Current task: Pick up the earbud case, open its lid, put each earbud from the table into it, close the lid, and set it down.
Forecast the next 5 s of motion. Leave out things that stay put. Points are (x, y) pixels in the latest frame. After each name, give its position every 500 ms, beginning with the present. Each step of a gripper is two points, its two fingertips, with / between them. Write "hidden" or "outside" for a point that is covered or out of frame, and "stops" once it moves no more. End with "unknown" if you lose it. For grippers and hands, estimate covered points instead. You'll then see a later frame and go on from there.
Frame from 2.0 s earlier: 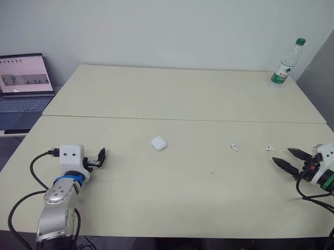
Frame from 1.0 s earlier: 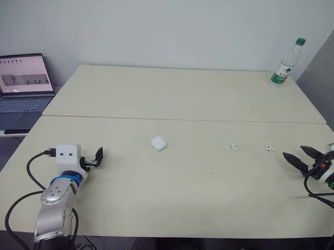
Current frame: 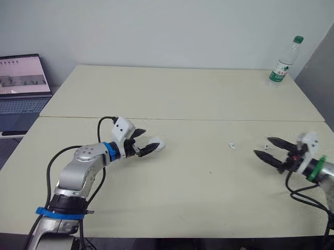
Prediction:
white earbud case: (159, 144) (159, 144) (158, 143) (159, 137) (170, 109) (178, 113) (178, 111) (180, 113) (182, 118) (173, 123) (172, 126)
left gripper: (146, 130)/(160, 143) (150, 134)/(163, 147) (154, 136)/(166, 148) (157, 130)/(166, 142) (171, 98)/(175, 119) (179, 101)/(178, 124) (178, 99)/(178, 122) (174, 100)/(176, 124) (159, 100)/(164, 127) (169, 117)/(169, 128) (171, 119)/(170, 129)
right gripper: (267, 137)/(254, 151) (237, 133)/(225, 149) (226, 131)/(215, 147) (221, 126)/(211, 141) (196, 106)/(186, 117) (176, 110)/(163, 124) (177, 110)/(167, 119) (178, 112)/(170, 119) (180, 116)/(174, 124) (173, 120)/(166, 129) (172, 121)/(166, 131)

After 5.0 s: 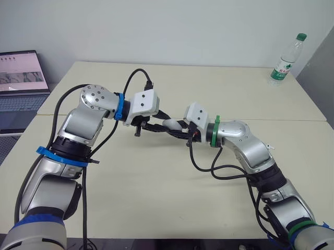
white earbud case: (172, 126) (173, 127) (171, 129) (171, 131) (176, 130) (177, 132) (164, 108) (162, 105) (160, 103) (161, 103) (167, 103)
white earbud: hidden hidden hidden (234, 146) (234, 146) (234, 146) (234, 146) (234, 146) (234, 146) (253, 153) (312, 182)
left gripper: (171, 119)/(170, 129) (170, 121)/(170, 130) (168, 125)/(169, 133) (167, 128)/(171, 136) (171, 128)/(176, 135) (172, 131)/(176, 139) (160, 109)/(166, 114) (158, 107)/(165, 111) (156, 106)/(164, 109) (158, 107)/(166, 110) (163, 105)/(172, 109)
right gripper: (172, 121)/(166, 131) (173, 122)/(167, 132) (180, 115)/(173, 131) (189, 104)/(180, 128) (184, 107)/(176, 131) (188, 101)/(178, 123) (227, 114)/(214, 129) (230, 128)/(220, 138) (233, 142)/(226, 148) (250, 151)/(248, 155) (307, 179)/(309, 185)

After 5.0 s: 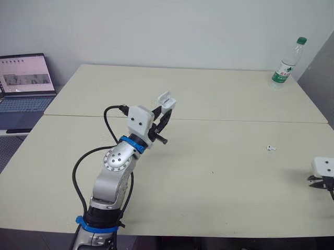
white earbud case: (167, 103) (171, 100) (173, 99) (173, 99) (173, 99) (173, 99) (173, 101) (175, 103) (175, 100) (176, 96) (176, 95)
white earbud: (312, 182) (315, 183) (316, 183) (316, 183) (317, 182) (318, 183) (304, 178) (270, 165) (197, 97) (178, 87) (177, 89)
white earbud: (271, 148) (269, 147) (269, 147) (269, 147) (269, 147) (269, 147) (268, 146) (265, 145) hidden hidden hidden
left gripper: (163, 105)/(172, 109) (167, 103)/(176, 107) (169, 102)/(177, 106) (169, 102)/(177, 106) (169, 102)/(177, 106) (169, 102)/(177, 107) (169, 104)/(178, 108) (170, 106)/(179, 110) (170, 104)/(179, 108) (172, 100)/(181, 104) (173, 98)/(182, 103)
right gripper: (307, 179)/(309, 185) (310, 181)/(312, 187) (311, 180)/(313, 188) (311, 177)/(313, 188) (311, 174)/(313, 189) (316, 178)/(316, 191) (303, 174)/(302, 185) (270, 162)/(269, 169) (197, 95)/(193, 99) (178, 84)/(173, 89) (177, 87)/(173, 91)

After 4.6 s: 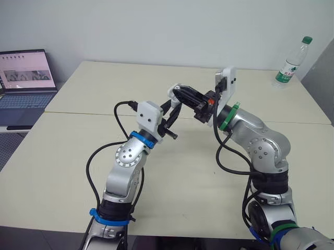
white earbud case: (176, 96) (177, 95) (177, 94) (176, 94) (175, 98) (175, 113) (176, 115) (175, 116) (175, 116) (177, 117) (179, 116)
white earbud: (177, 88) (177, 89) (176, 91) (175, 94) (174, 101) (174, 116) (175, 117) (174, 118) (174, 119) (175, 119) (178, 119)
white earbud: hidden hidden hidden hidden (271, 148) (269, 146) (269, 146) (268, 146) (277, 150) (299, 164) (319, 182)
left gripper: (173, 99)/(182, 103) (174, 98)/(182, 103) (175, 97)/(183, 102) (173, 97)/(182, 102) (171, 102)/(180, 106) (170, 116)/(180, 121) (171, 118)/(180, 123) (171, 119)/(180, 123) (170, 119)/(179, 124) (172, 120)/(181, 124) (175, 120)/(184, 124)
right gripper: (177, 85)/(173, 90) (177, 87)/(173, 91) (177, 88)/(173, 92) (196, 84)/(191, 88) (223, 88)/(218, 94) (262, 128)/(259, 135) (271, 138)/(270, 146) (266, 141)/(266, 149) (275, 147)/(275, 153) (297, 161)/(297, 167) (315, 180)/(317, 186)

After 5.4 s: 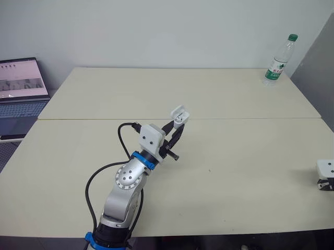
white earbud case: (180, 116) (180, 116) (180, 116) (180, 116) (180, 116) (180, 117) (181, 118) (182, 118) (181, 118) (184, 103) (184, 103)
white earbud: (178, 119) (178, 119) (178, 119) (178, 119) (178, 119) (179, 120) (180, 121) (180, 121) (180, 121) (177, 117) (180, 111)
white earbud: (321, 185) (323, 185) (324, 186) (325, 188) (325, 189) (326, 189) (326, 189) (326, 190) (326, 188) (237, 136) (214, 115)
left gripper: (175, 120)/(184, 124) (175, 120)/(184, 124) (175, 120)/(184, 124) (175, 120)/(184, 124) (175, 120)/(184, 124) (175, 120)/(185, 124) (176, 121)/(185, 125) (176, 121)/(186, 126) (176, 121)/(186, 125) (173, 118)/(183, 122) (176, 112)/(186, 116)
right gripper: (317, 183)/(319, 190) (315, 180)/(319, 190) (317, 182)/(321, 192) (317, 183)/(322, 193) (317, 184)/(322, 194) (318, 184)/(324, 195) (320, 184)/(325, 195) (320, 183)/(326, 194) (321, 185)/(324, 191) (238, 134)/(236, 139) (215, 111)/(212, 116)

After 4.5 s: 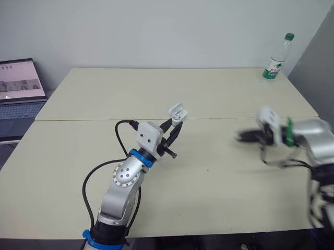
white earbud: (177, 117) (180, 111) (182, 106) (183, 106) (184, 106) (184, 106) (185, 107) (184, 109) stops
white earbud: (237, 136) (214, 115) (190, 93) (189, 96) (190, 95) (190, 101) (192, 102) (191, 104) stops
left gripper: (173, 118)/(183, 122) (176, 112)/(186, 116) (179, 107)/(188, 111) (180, 107)/(189, 111) (181, 107)/(190, 111) (181, 107)/(190, 111) (182, 108)/(192, 112) (181, 110)/(191, 114) stops
right gripper: (238, 134)/(236, 139) (215, 111)/(212, 116) (192, 88)/(188, 92) (190, 92)/(186, 96) (192, 91)/(187, 96) (195, 93)/(187, 102) (202, 83)/(193, 91) (199, 91)/(193, 98) (184, 109)/(181, 113) (176, 114)/(173, 116) (179, 111)/(176, 114)

